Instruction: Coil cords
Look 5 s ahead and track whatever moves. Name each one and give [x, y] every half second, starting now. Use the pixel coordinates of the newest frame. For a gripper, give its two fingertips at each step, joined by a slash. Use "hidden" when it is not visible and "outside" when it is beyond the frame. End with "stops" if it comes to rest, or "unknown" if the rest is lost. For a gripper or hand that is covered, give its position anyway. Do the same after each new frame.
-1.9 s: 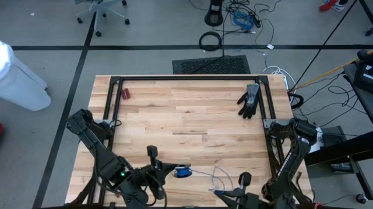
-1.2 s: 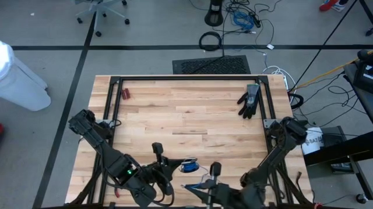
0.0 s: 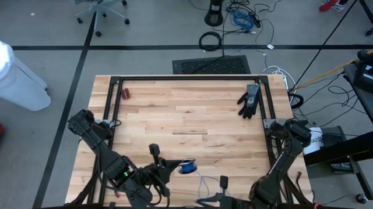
blue wire spool: [187, 167] [186, 171] [185, 178] [184, 182] [183, 186] [183, 186] [183, 187] [182, 188] [182, 188] [182, 189] [183, 191]
thin blue wire: [204, 187] [210, 184] [209, 185] [212, 186] [211, 187] [211, 187] [211, 187] [210, 188] [210, 190] [210, 190] [210, 193]
robot's left gripper: [181, 160]/[182, 161] [181, 165]/[181, 165] [179, 171]/[179, 171] [179, 177]/[179, 177] [178, 180]/[178, 180] stops
robot's right gripper: [196, 201]/[196, 200] [209, 206]/[210, 200] [198, 208]/[199, 204] [190, 203]/[191, 197] [181, 189]/[184, 181] [179, 181]/[180, 179] [184, 187]/[184, 187] [192, 197]/[192, 197] [198, 199]/[198, 199] stops

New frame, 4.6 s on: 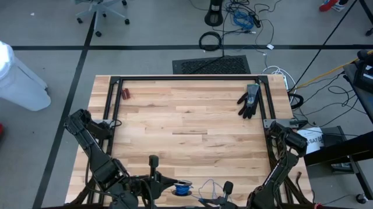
blue wire spool: [182, 189] [183, 192] [188, 185] [191, 179] [193, 176] [195, 174] [195, 174] [194, 181] [193, 184] stops
thin blue wire: [210, 190] [210, 193] [212, 196] [206, 195] [202, 194] [199, 193] [199, 194] [203, 197] [203, 198] [199, 198] [197, 198]
robot's left gripper: [177, 182]/[177, 182] [178, 183]/[178, 183] [183, 176]/[183, 176] [186, 171]/[186, 172] [188, 167]/[188, 168] [189, 167]/[189, 168] [190, 168]/[190, 168] [188, 172]/[188, 172] [188, 178]/[188, 178] stops
robot's right gripper: [199, 200]/[199, 200] [200, 200]/[200, 200] [209, 196]/[209, 196] [202, 194]/[202, 194] [193, 189]/[193, 189] [189, 189]/[189, 189] [187, 187]/[187, 187] outside/[207, 208] outside/[212, 204] [193, 186]/[196, 179] [191, 180]/[193, 176]

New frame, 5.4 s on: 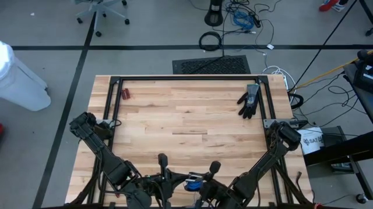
blue wire spool: [194, 184] [195, 164] [178, 136] [160, 107] [144, 83] [147, 86] [150, 89] [152, 92] stops
thin blue wire: [196, 197] [195, 189] [186, 175] [177, 160] [169, 148] [168, 150] [166, 152] [165, 154] [166, 153] [167, 153] [170, 153]
robot's left gripper: [188, 177]/[188, 177] [187, 158]/[187, 158] [189, 116]/[189, 116] [137, 66]/[137, 67] [142, 82]/[143, 82] [143, 83]/[143, 83] [146, 87]/[146, 87] [150, 91]/[150, 92] stops
robot's right gripper: [189, 174]/[189, 172] [191, 174]/[191, 173] [206, 173]/[208, 169] [209, 180]/[211, 175] [187, 186]/[189, 179] [183, 175]/[185, 170] [185, 154]/[185, 154] [179, 165]/[179, 162] [175, 171]/[178, 163] [173, 164]/[174, 164] [171, 166]/[172, 161]

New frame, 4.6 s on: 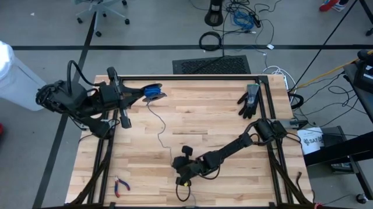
blue wire spool: [153, 92] [154, 94] [157, 102] [163, 112] [173, 121] [176, 133] [180, 144] [183, 151] [184, 156] [184, 160] [183, 163]
thin blue wire: [168, 153] [170, 153] [178, 145] [196, 129] [203, 122] [203, 132] [209, 144] [216, 148] [219, 147] stops
robot's left gripper: [150, 91]/[150, 91] [151, 92]/[151, 93] [153, 99]/[153, 99] [158, 109]/[158, 109] [168, 117]/[168, 117] [171, 132]/[172, 132] [174, 140]/[174, 140] [178, 146]/[178, 147] [181, 150]/[181, 151] [179, 157]/[179, 157] [179, 157]/[179, 157]
robot's right gripper: [172, 165]/[172, 164] [171, 164]/[171, 162] [181, 150]/[181, 150] [205, 113]/[205, 113] [211, 111]/[211, 111] [213, 137]/[213, 137] [220, 153]/[220, 151] [210, 166]/[211, 161] [200, 167]/[201, 162] [196, 166]/[197, 162] [203, 170]/[203, 166]

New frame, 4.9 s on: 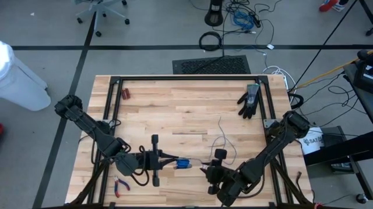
robot's right gripper: [201, 168]/[202, 164] [199, 168]/[200, 164] [211, 175]/[212, 171] [195, 177]/[196, 172] [194, 171]/[195, 166] [193, 170]/[193, 169] [192, 170]/[194, 165] [193, 169]/[193, 168] [194, 173]/[196, 168] [195, 170]/[195, 170] [193, 171]/[194, 166]

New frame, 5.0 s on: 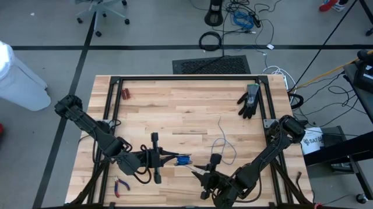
blue wire spool: [183, 160] [183, 160] [182, 162] [181, 164] [181, 164] [180, 164] [180, 163] [180, 156] [180, 152] [182, 147] [183, 149]
thin blue wire: [218, 152] [218, 152] [218, 153] [218, 155] [218, 157] [219, 158] [218, 157] [216, 154] [214, 153] [210, 152] [210, 150]
robot's left gripper: [179, 155]/[179, 155] [179, 155]/[179, 155] [178, 157]/[178, 157] [177, 159]/[177, 159] [177, 158]/[177, 158] [176, 157]/[176, 157] [176, 159]/[176, 159] [175, 151]/[175, 151] [175, 146]/[175, 146] [176, 143]/[176, 143] [177, 144]/[177, 144]
robot's right gripper: [193, 171]/[194, 166] [193, 168]/[193, 168] [197, 169]/[197, 169] [207, 179]/[207, 179] [218, 182]/[218, 182] [221, 182]/[221, 182] [215, 175]/[215, 175] [205, 170]/[205, 170] [194, 170]/[194, 170] [182, 165]/[182, 165] [175, 159]/[175, 159]

